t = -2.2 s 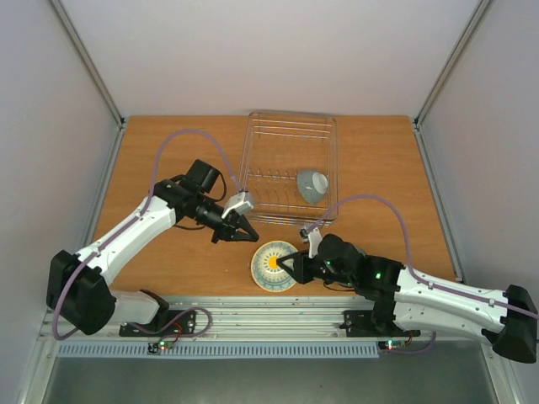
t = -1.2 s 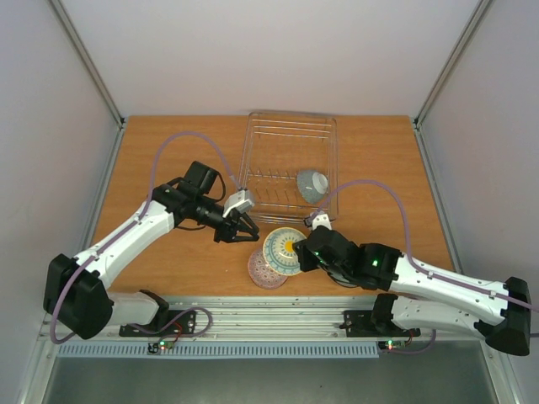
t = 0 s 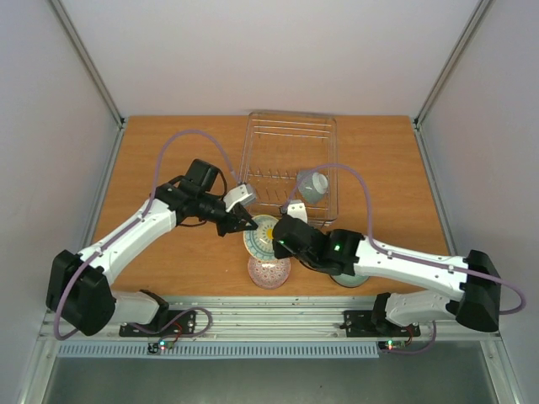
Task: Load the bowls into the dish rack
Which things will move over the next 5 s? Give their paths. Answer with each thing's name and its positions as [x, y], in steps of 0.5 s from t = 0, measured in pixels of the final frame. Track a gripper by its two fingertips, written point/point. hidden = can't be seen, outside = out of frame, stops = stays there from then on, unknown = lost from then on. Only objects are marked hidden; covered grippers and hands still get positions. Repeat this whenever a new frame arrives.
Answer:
yellow and teal patterned bowl: [264, 237] [264, 240] [260, 247] [256, 251] [255, 253] [256, 254] [256, 254] [256, 252] [257, 250] [257, 248] [266, 238]
robot's left gripper: [257, 224]/[257, 225] [258, 224]/[258, 226] [258, 239]/[258, 239] [255, 235]/[255, 236] [252, 239]/[252, 240] [255, 238]/[255, 238] [255, 237]/[255, 237] [255, 236]/[255, 237] [255, 233]/[255, 234] [255, 231]/[255, 232] [255, 226]/[256, 232]
robot's right gripper: [266, 233]/[270, 230] [259, 242]/[274, 229] [271, 262]/[287, 237] [257, 267]/[273, 242] [249, 275]/[267, 249] [266, 268]/[287, 242] [265, 250]/[288, 224] [264, 249]/[279, 227] [262, 262]/[273, 240] [258, 259]/[265, 244] [259, 257]/[268, 243]

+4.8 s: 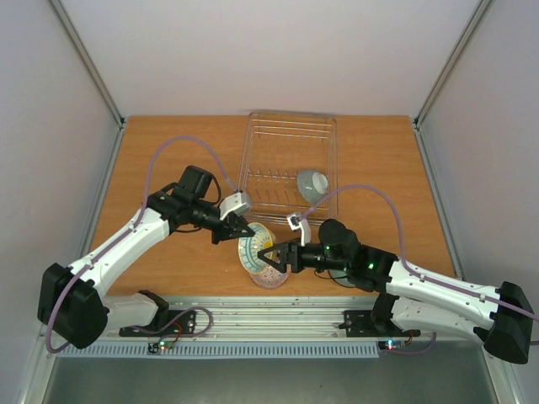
wire dish rack: [290, 167] [290, 167] [290, 167] [289, 168] [289, 169] [291, 165] [293, 160] stops
grey-blue bowl with white foot: [312, 185] [312, 185] [312, 185] hidden hidden [313, 183] [315, 177] [317, 174] stops
yellow and teal patterned bowl: [257, 247] [279, 224] hidden hidden hidden [283, 172] [282, 167] [285, 168] stops
robot's left gripper: [255, 232]/[255, 232] [251, 216]/[254, 226] [246, 205]/[251, 216] [246, 205]/[251, 216] [246, 205]/[251, 216] [247, 206]/[252, 217] stops
robot's right gripper: [258, 259]/[265, 244] [266, 242]/[281, 227] [268, 204]/[287, 189] [273, 187]/[290, 172] [268, 180]/[284, 166] [265, 178]/[281, 164] [266, 171]/[281, 158] [272, 175]/[287, 162] [274, 171]/[289, 158] [273, 167]/[286, 154] [274, 171]/[287, 158]

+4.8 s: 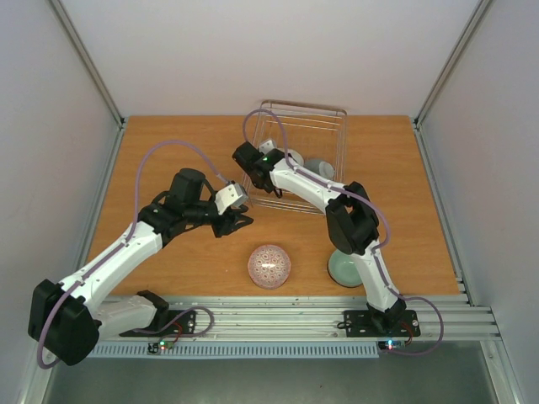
robot's left gripper: [249, 209]/[253, 219] [249, 209]/[253, 220] [250, 212]/[254, 222] [257, 218]/[261, 225] [261, 227]/[264, 236] [262, 229]/[266, 240] [264, 230]/[268, 247] [263, 232]/[267, 250] [264, 242]/[266, 252] [266, 248]/[266, 248] [266, 249]/[266, 252]
robot's right gripper: [274, 170]/[287, 157] [273, 176]/[292, 156] [268, 173]/[294, 154] [286, 184]/[312, 169] [297, 200]/[325, 187] [297, 206]/[324, 193] [297, 207]/[324, 194] [297, 209]/[324, 196] [298, 208]/[325, 195] [301, 208]/[329, 196] [306, 208]/[335, 196]

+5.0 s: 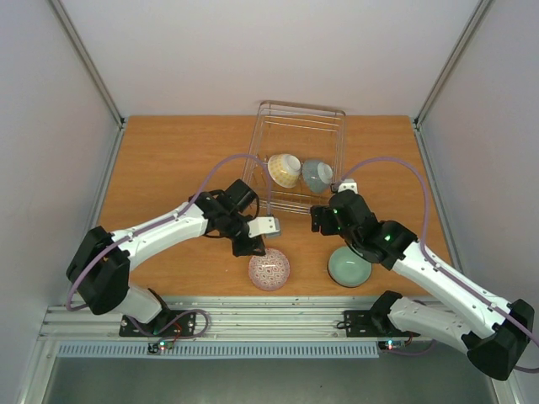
red patterned bowl with dotted exterior: [269, 269] [269, 269] [269, 270] [268, 271] [265, 270] [263, 258] [260, 248] [262, 247] [266, 240] [271, 233] [275, 226]
robot's left gripper: [266, 247]/[266, 253] [264, 243]/[266, 254] [265, 248]/[266, 254] [268, 251]/[268, 251] [263, 248]/[263, 248] [260, 235]/[260, 235] [254, 226]/[254, 226] [254, 229]/[254, 229] [254, 229]/[254, 229] [254, 223]/[254, 230] [248, 206]/[253, 219]
robot's right gripper: [307, 208]/[335, 196] [306, 212]/[334, 200] [303, 213]/[331, 201] [303, 213]/[331, 201] [295, 224]/[319, 209] [275, 247]/[290, 230] [266, 258]/[279, 240] [260, 257]/[270, 238] [259, 255]/[267, 244] [261, 253]/[270, 242] [269, 216]/[285, 204]

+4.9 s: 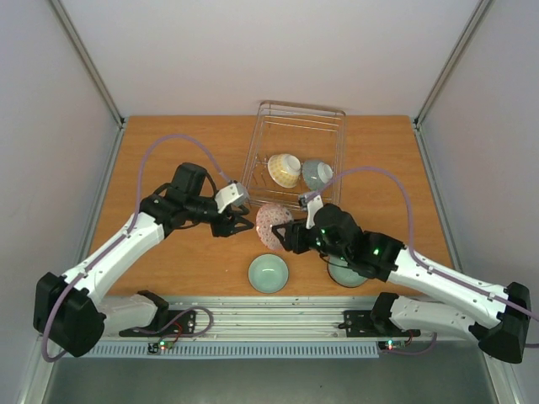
red patterned bowl with dotted exterior: [275, 226] hidden hidden hidden hidden [323, 133] [323, 135] [321, 137] [317, 141] [314, 143] [312, 143]
robot's left gripper: [250, 211]/[254, 224] [242, 198]/[249, 211] [239, 193]/[247, 206] [236, 194]/[245, 206] [236, 201]/[244, 212] [237, 202]/[244, 213] [238, 204]/[245, 215] stops
robot's right gripper: [269, 228]/[283, 216] [262, 192]/[280, 180] [262, 172]/[279, 159] [285, 133]/[301, 123] [302, 119]/[316, 108] [318, 126]/[330, 114] [318, 134]/[327, 121] [317, 138]/[329, 119] [310, 143]/[326, 123] [299, 135]/[319, 115] [298, 134]/[309, 125]

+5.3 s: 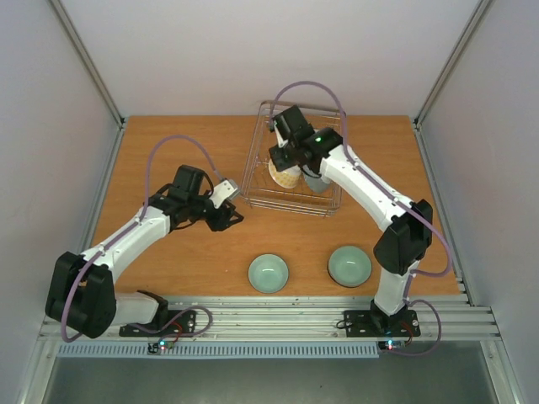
wire dish rack: [296, 157] [296, 157] [296, 160] [292, 180] stops
grey-blue bowl with white foot: [318, 175] hidden hidden hidden hidden [316, 202] hidden hidden hidden hidden hidden
yellow and teal patterned bowl: [285, 170] hidden hidden hidden hidden [281, 199] stops
red patterned bowl with dotted exterior: [312, 143] [312, 143] [312, 145] [305, 162] stops
pale green bowl: [268, 274] [268, 274] [268, 274] [268, 274] [268, 274] [268, 274] [268, 274] [268, 274] [267, 274] [262, 279] [251, 251]
robot's left gripper: [236, 207]/[243, 217] [220, 195]/[228, 204] [221, 196]/[229, 205] [221, 196]/[229, 205] [227, 205]/[233, 216] [236, 248]/[238, 262] [252, 257]/[253, 268] [257, 256]/[259, 266] [260, 259]/[262, 267] [262, 262]/[262, 262] [251, 237]/[251, 237]
robot's right gripper: [275, 146]/[275, 146] [264, 179]/[264, 179] [260, 189]/[260, 189] [259, 217]/[259, 217] [257, 210]/[269, 196] [279, 178]/[298, 164] [291, 195]/[310, 182] [292, 196]/[311, 183] [293, 198]/[312, 185] [295, 199]/[315, 187] [279, 225]/[295, 209]

